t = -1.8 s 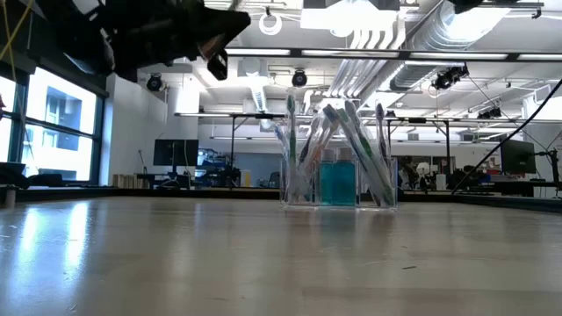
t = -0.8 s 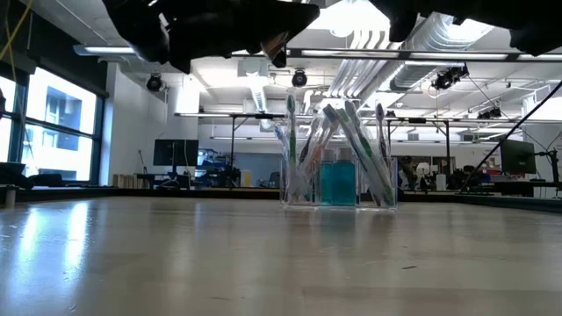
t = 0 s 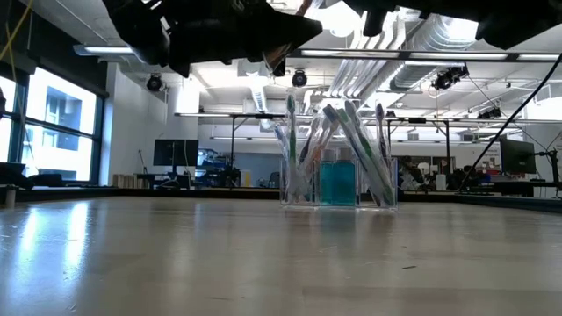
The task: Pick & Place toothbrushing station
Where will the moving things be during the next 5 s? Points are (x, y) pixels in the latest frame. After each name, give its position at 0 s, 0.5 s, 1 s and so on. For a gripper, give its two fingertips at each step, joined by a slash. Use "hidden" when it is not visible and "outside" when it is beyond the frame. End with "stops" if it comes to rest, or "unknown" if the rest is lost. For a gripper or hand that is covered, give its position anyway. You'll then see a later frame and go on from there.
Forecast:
orange and white wrapped toothbrush: (295, 25) (296, 26) (302, 38) (308, 56) (311, 65) (312, 68) (312, 72) (309, 79) (292, 86) (289, 97) (291, 102)
robot's left gripper: (321, 26)/(321, 25) (321, 31)/(320, 29) (321, 50)/(318, 40) (317, 78)/(316, 68) (316, 82)/(315, 72) (315, 79)/(315, 77) (315, 80)/(314, 79) (314, 92)/(314, 92) (296, 92)/(296, 92) (288, 98)/(288, 98) (299, 103)/(299, 103)
robot's right gripper: outside outside outside (313, 14)/(313, 15) (314, 29)/(314, 30) (314, 34)/(314, 34) (315, 37)/(317, 43) (324, 21)/(334, 35) (341, 13)/(353, 23) (345, 5)/(355, 19) outside/(357, 14)

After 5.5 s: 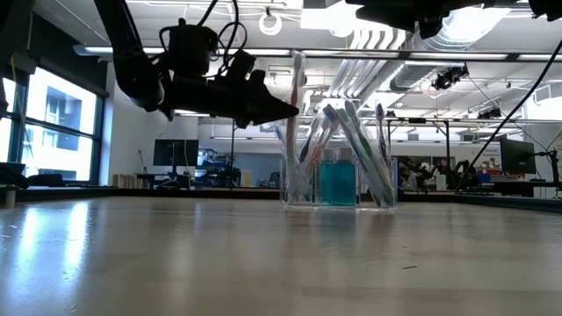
orange and white wrapped toothbrush: (294, 107) (302, 137) (303, 141) stops
robot's left gripper: (296, 113)/(296, 112) (305, 140)/(305, 139) (303, 153)/(304, 152) (305, 153)/(306, 152) (305, 154)/(307, 151) (306, 149)/(308, 144) (306, 149)/(308, 145) (296, 125)/(299, 121) (264, 92)/(262, 86) (215, 68)/(215, 68) (174, 100)/(174, 100)
robot's right gripper: outside/(357, 13) outside/(355, 12) outside/(355, 13) outside/(355, 13) outside/(355, 13) outside/(355, 14) (347, 1)/(355, 15) outside/(356, 12) outside (418, 28)/(418, 28) (429, 71)/(429, 71)

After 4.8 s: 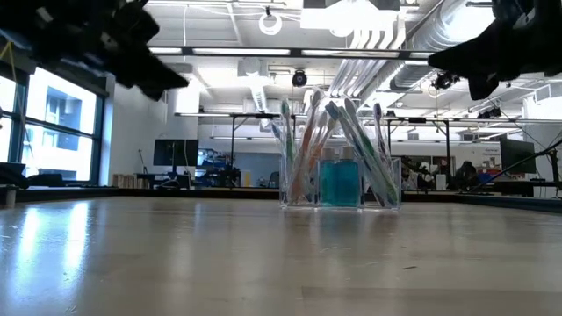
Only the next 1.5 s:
robot's left gripper: (190, 79)/(190, 79) (153, 105)/(153, 105) (141, 92)/(141, 92) (141, 93)/(141, 93)
robot's right gripper: (428, 59)/(428, 59) (431, 75)/(431, 75) (433, 84)/(433, 84) (433, 81)/(432, 81)

